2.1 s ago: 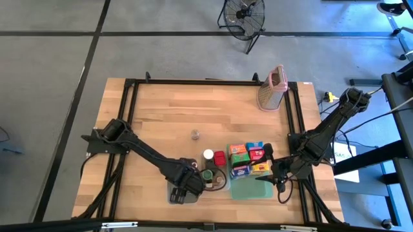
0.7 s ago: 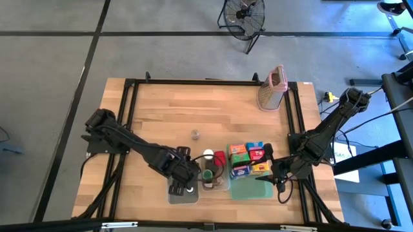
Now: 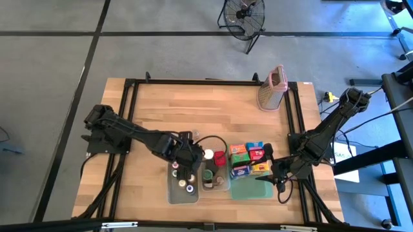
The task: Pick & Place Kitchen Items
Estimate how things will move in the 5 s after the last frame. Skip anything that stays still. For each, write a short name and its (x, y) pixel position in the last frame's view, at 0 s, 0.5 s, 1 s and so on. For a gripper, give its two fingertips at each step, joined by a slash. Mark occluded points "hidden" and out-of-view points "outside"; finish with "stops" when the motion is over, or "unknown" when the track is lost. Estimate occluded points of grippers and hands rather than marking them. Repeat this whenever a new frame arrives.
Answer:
robot's left gripper: (194, 152)/(194, 164) (196, 140)/(194, 152) (197, 132)/(195, 142) (198, 131)/(196, 141) (200, 131)/(198, 141) (200, 129)/(198, 142) (197, 128)/(195, 141) stops

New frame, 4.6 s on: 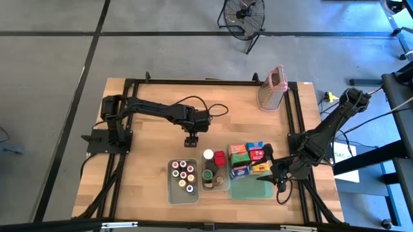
small glass spice shaker: (195, 135) (195, 135) (195, 135) (195, 135) (195, 134) (196, 137) (203, 150) (210, 163) (216, 170) (218, 172) (219, 172)
robot's left gripper: (197, 128)/(196, 139) (197, 128)/(196, 139) (197, 130)/(196, 139) (197, 130)/(196, 137) (196, 131)/(195, 139) (196, 128)/(195, 136) (209, 137)/(207, 146) (220, 164)/(216, 173) (226, 168)/(222, 175) stops

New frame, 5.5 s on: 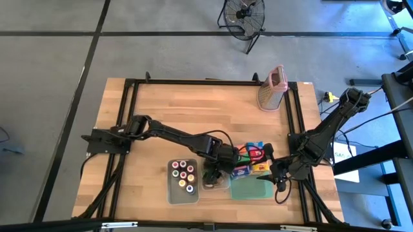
robot's left gripper: (226, 166)/(221, 175) (228, 161)/(223, 171) (218, 165)/(213, 174) (192, 157)/(189, 164) (176, 141)/(176, 141) (166, 134)/(166, 134) (161, 132)/(161, 133) (161, 136)/(161, 136) (162, 139)/(161, 139) stops
robot's right gripper: (257, 177)/(252, 165) (257, 177)/(252, 165) (257, 178)/(252, 166) (267, 162)/(263, 149) (274, 147)/(274, 144) (286, 134)/(286, 134) (289, 136)/(289, 136) (282, 148)/(282, 148) (271, 152)/(271, 152) (265, 151)/(265, 151) (263, 146)/(263, 146)

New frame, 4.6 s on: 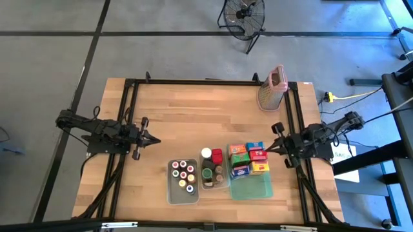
robot's right gripper: (266, 151)/(266, 151) (261, 142)/(261, 142) stops

